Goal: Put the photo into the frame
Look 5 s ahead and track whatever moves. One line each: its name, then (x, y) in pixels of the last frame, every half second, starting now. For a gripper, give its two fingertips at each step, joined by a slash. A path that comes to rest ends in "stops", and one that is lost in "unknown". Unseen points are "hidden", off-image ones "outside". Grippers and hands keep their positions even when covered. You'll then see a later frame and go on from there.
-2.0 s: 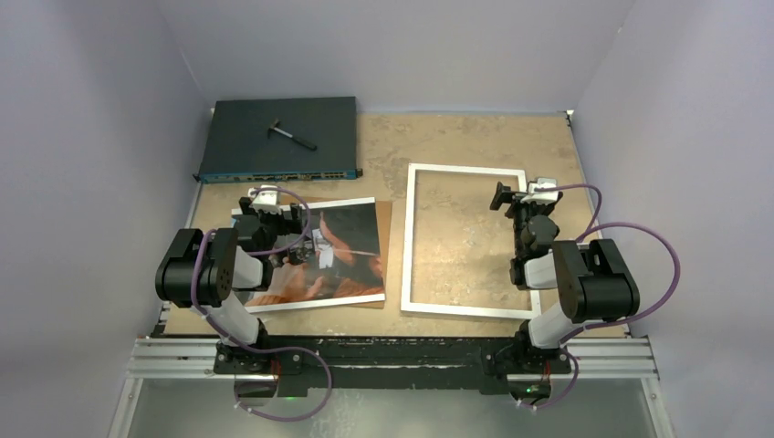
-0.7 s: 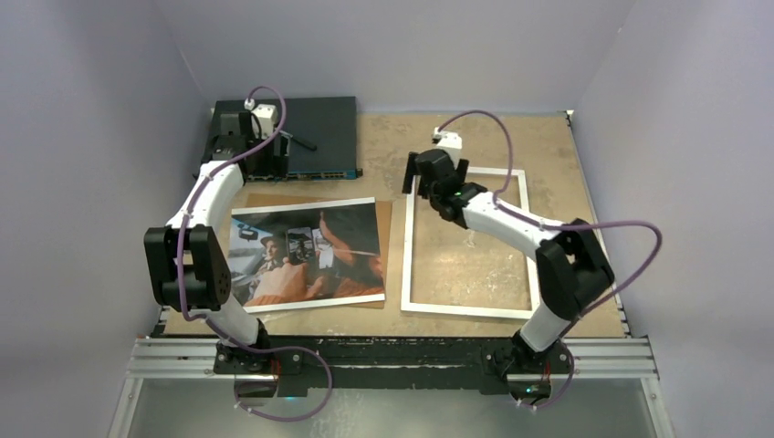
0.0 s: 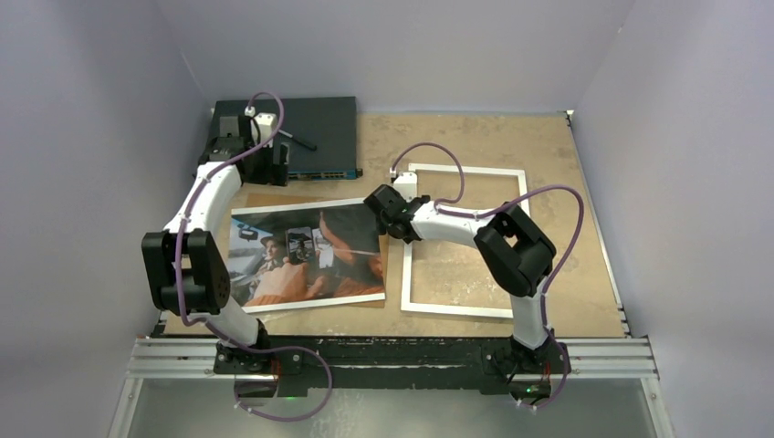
white and wood picture frame: (470, 241) (464, 241) (460, 240) (447, 218) (419, 178) (394, 180) (383, 184) (394, 188) (412, 191) (423, 193) (437, 196)
robot's left gripper: (255, 176)/(287, 180) (254, 178)/(287, 182) (255, 179)/(289, 183) (259, 178)/(293, 182) (275, 178)/(307, 184) (291, 186)/(321, 187) (301, 184)/(331, 185) (320, 159)/(350, 164) (354, 147)/(385, 159) (381, 152)/(411, 168) (406, 157)/(436, 177)
robot's right gripper: (391, 225)/(421, 225) (392, 225)/(409, 225) (399, 226)/(403, 226) (391, 200)/(396, 200) (366, 145)/(371, 146) (359, 133)/(362, 136) (367, 143)/(369, 146) (388, 146)/(389, 150) (412, 146)/(412, 150) (431, 143)/(433, 151) (451, 139)/(457, 156)

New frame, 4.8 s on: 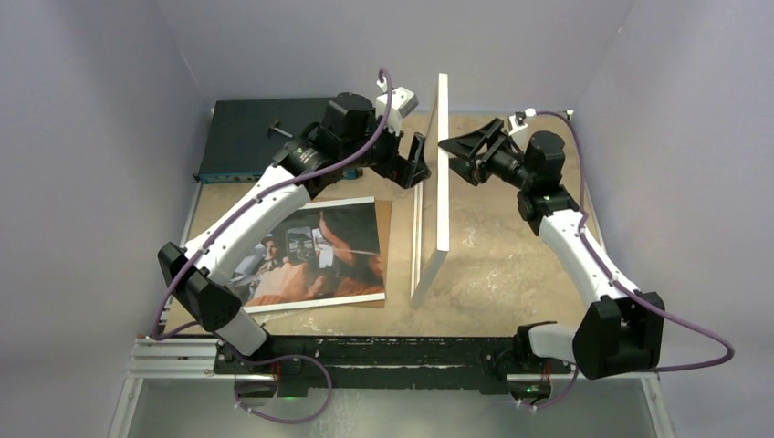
white and wood picture frame: (431, 194) (452, 200) (458, 207) (455, 214) (450, 221) (449, 235) (449, 234) (450, 234) (454, 226) stops
robot's left gripper: (400, 153)/(430, 172) (416, 157)/(446, 178) (394, 176)/(423, 195) (372, 205)/(398, 222) (365, 218)/(386, 233) (370, 225)/(381, 236) (368, 228)/(375, 234) (371, 232)/(378, 239) (381, 224)/(387, 231) (378, 212)/(389, 224) (227, 164)/(261, 179)
robot's right gripper: (442, 143)/(446, 159) (463, 137)/(472, 154) (479, 151)/(499, 165) (489, 188)/(500, 194) (495, 195)/(509, 202) (499, 199)/(513, 206) (500, 205)/(517, 214) (502, 212)/(513, 217) (505, 196)/(515, 201) (509, 181)/(532, 193) (388, 184)/(417, 189)

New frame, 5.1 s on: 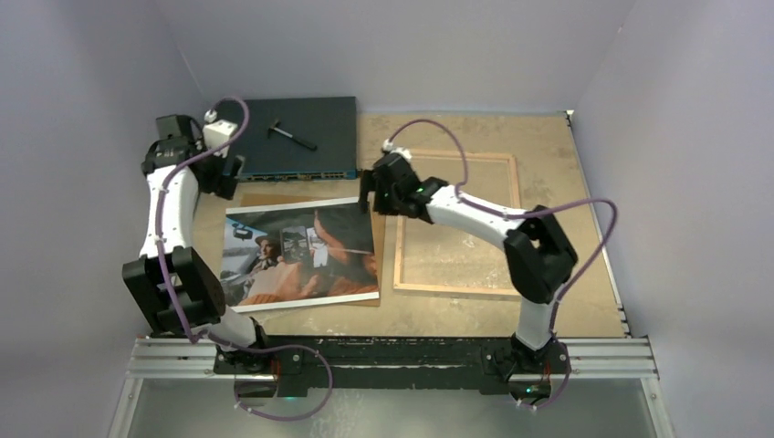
white and wood picture frame: (458, 223) (460, 223) (463, 223) (463, 223) (463, 223) (463, 223) (464, 223) (468, 223) (473, 224) stops
robot's left gripper: (199, 180)/(233, 192) (187, 238)/(212, 244) (168, 237)/(192, 243) (184, 243)/(207, 249) (202, 235)/(224, 242) (202, 239)/(224, 245) (206, 239)/(227, 245) (207, 239)/(227, 245) (208, 240)/(228, 246) (197, 244)/(219, 250) (201, 253)/(222, 260)
robot's right gripper: (361, 205)/(391, 206) (362, 232)/(391, 234) (365, 238)/(393, 240) (364, 238)/(392, 242) (363, 241)/(391, 245) (359, 239)/(385, 244) (362, 248)/(389, 252) (350, 237)/(375, 242) (359, 243)/(385, 248) (374, 262)/(402, 266) (368, 270)/(398, 270)

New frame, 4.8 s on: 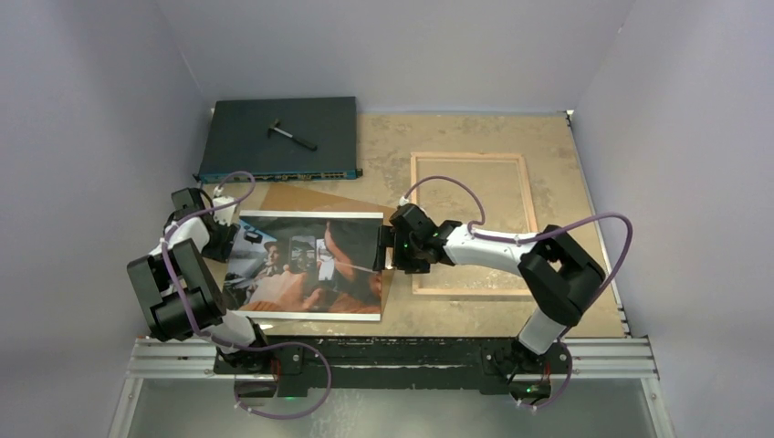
printed photo: (306, 265) (305, 265) (298, 265) (296, 264) (294, 261) (293, 258) (294, 252) (305, 237) (314, 233) (314, 238) (328, 242)
clear plastic sheet: (310, 261) (309, 261) (304, 260) (302, 258) (300, 255) (300, 252) (302, 245) (322, 228) (351, 212) (391, 193) (427, 173)
robot's left gripper: (201, 253)/(222, 259) (202, 253)/(222, 260) (203, 252)/(221, 259) (203, 251)/(220, 258) (203, 252)/(219, 258) (204, 250)/(219, 255) (208, 242)/(223, 246) (218, 235)/(233, 240) (224, 234)/(238, 239) (229, 233)/(243, 238) (236, 207)/(262, 216)
robot's right gripper: (375, 268)/(404, 270) (365, 273)/(395, 274) (351, 267)/(379, 272) (353, 266)/(371, 277) (345, 259)/(355, 268) (356, 259)/(358, 261) (362, 251)/(362, 251) (386, 225)/(386, 225) (418, 178)/(418, 178) (464, 136)/(464, 136) (500, 100)/(500, 100)

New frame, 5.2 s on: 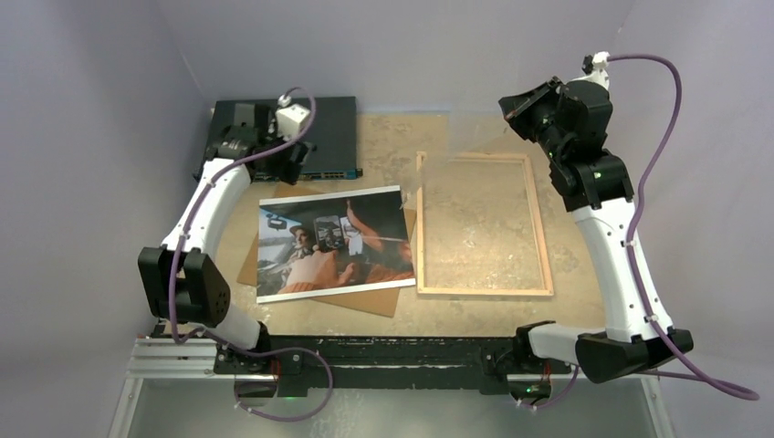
clear plastic sheet: (445, 163) (434, 161) (427, 165) (424, 171) (416, 183) (387, 212) (376, 235) (397, 251) (408, 259) (407, 259) (403, 252)
robot's left gripper: (272, 160)/(299, 175) (375, 147)/(397, 183) (394, 141)/(415, 176) (398, 157)/(409, 176) (400, 174)/(401, 175) (383, 189)/(383, 191) (378, 227)/(378, 228) (374, 257)/(374, 257) (373, 261)/(372, 261) (370, 262)/(370, 262) (365, 256)/(365, 256)
robot's right gripper: (504, 99)/(504, 99) (493, 92)/(493, 92) (477, 102)/(477, 102) (469, 113)/(469, 113) (468, 131)/(468, 132) (446, 157)/(466, 177) (471, 182)/(502, 186) (436, 186)/(462, 191) (448, 210)/(468, 217) (443, 240)/(452, 249) (449, 236)/(452, 239)

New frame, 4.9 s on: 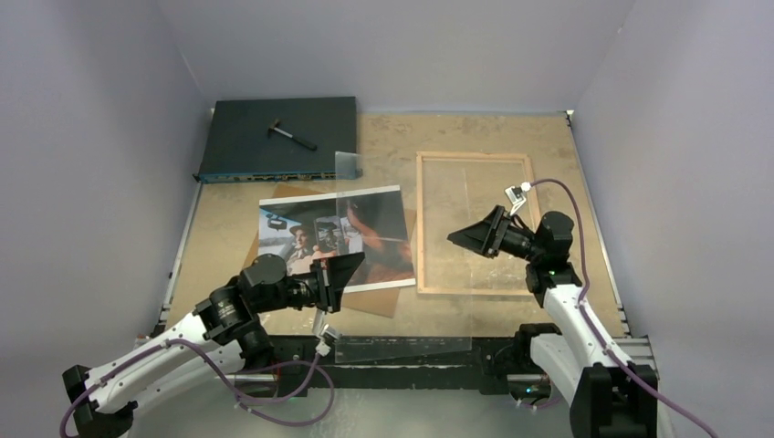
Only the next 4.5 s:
white and wood picture frame: (481, 224) (481, 224) (481, 224) (481, 224) (481, 224) (481, 224) (481, 224) (487, 231) (493, 239) (482, 235)
clear plastic sheet: (403, 254) (403, 240) (445, 202) (485, 177) (508, 172) (522, 170) (521, 176) stops
robot's left gripper: (366, 256)/(366, 256) (367, 248)/(361, 250) (363, 201)/(353, 228) (367, 201)/(363, 235) (399, 166)/(417, 193) (402, 211)/(421, 226) (414, 218)/(429, 227) (421, 220)/(430, 225) (435, 219)/(441, 222) (431, 202)/(437, 204)
robot's right gripper: (448, 236)/(452, 240) (454, 220)/(454, 220) (482, 160)/(482, 160) (546, 125)/(546, 125) (558, 119)/(558, 119) (575, 119)/(575, 119) (570, 129)/(570, 129) stops

